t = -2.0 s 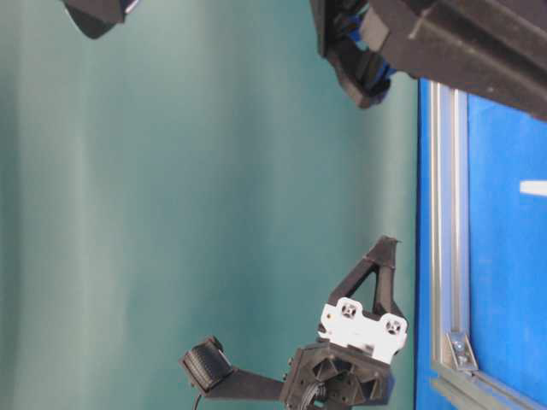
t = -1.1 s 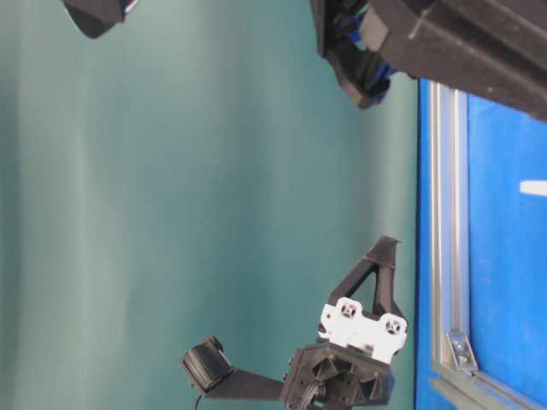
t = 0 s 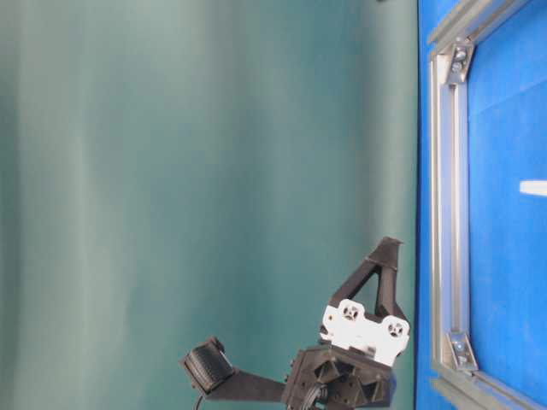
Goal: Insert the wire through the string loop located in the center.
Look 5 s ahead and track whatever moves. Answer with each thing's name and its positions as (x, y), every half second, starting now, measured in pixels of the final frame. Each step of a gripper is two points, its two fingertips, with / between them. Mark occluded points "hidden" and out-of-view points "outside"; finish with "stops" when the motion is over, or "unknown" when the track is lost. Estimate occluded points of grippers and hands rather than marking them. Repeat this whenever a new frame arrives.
black USB wire: hidden hidden (539, 92) (538, 102) (538, 104) (538, 104) (538, 104) (539, 105) hidden (544, 225) (544, 225)
left gripper: (391, 239)/(396, 240) (393, 239)/(397, 240) (394, 238)/(398, 239) (394, 238)/(398, 239) (394, 238)/(398, 239) (394, 238)/(398, 239) (394, 238)/(398, 239) (392, 238)/(396, 239) (391, 238)/(396, 239) (391, 238)/(396, 239) (403, 232)/(407, 234)
right gripper: outside outside (530, 31)/(538, 26) (528, 42)/(538, 37) (528, 44)/(538, 38) (528, 44)/(538, 38) (528, 44)/(538, 39) (529, 45)/(539, 40) (543, 105)/(545, 100) (545, 164)/(545, 160) (544, 173)/(545, 169)

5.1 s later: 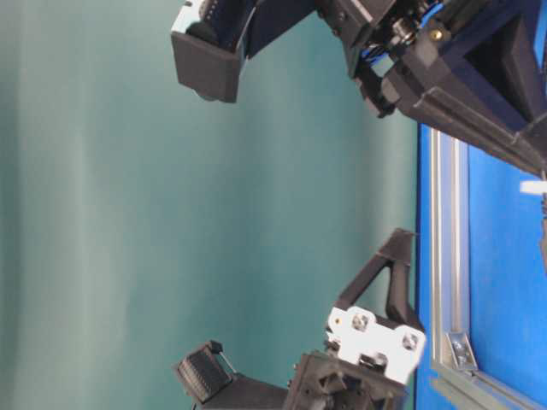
left gripper: (405, 231)/(409, 232) (472, 238)/(479, 241) (489, 243)/(504, 247) (482, 244)/(515, 248) (490, 245)/(526, 249) (511, 243)/(536, 248) (532, 242)/(545, 248) (535, 242)/(545, 248) (535, 242)/(545, 248) (535, 242)/(545, 248) (545, 248)/(545, 251)

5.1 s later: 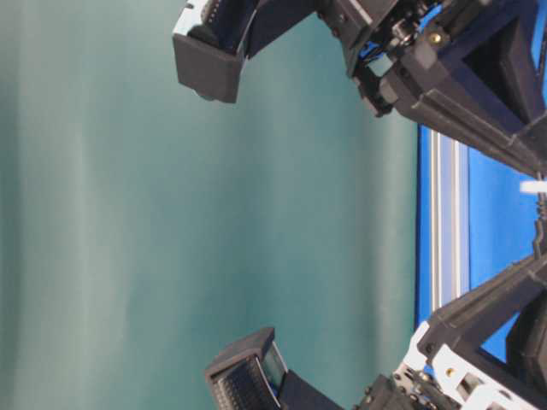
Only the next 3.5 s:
black USB wire: (541, 217) (539, 205) (536, 198) (535, 214) hidden (542, 378) hidden hidden
left gripper: (545, 249)/(545, 251) (545, 248)/(545, 250) (545, 255)/(545, 257) (545, 285)/(545, 288) outside outside outside outside
right gripper: (539, 175)/(545, 171) (532, 174)/(545, 154) (526, 173)/(545, 141) (526, 173)/(545, 140) (525, 168)/(545, 135) (530, 167)/(545, 128) stops

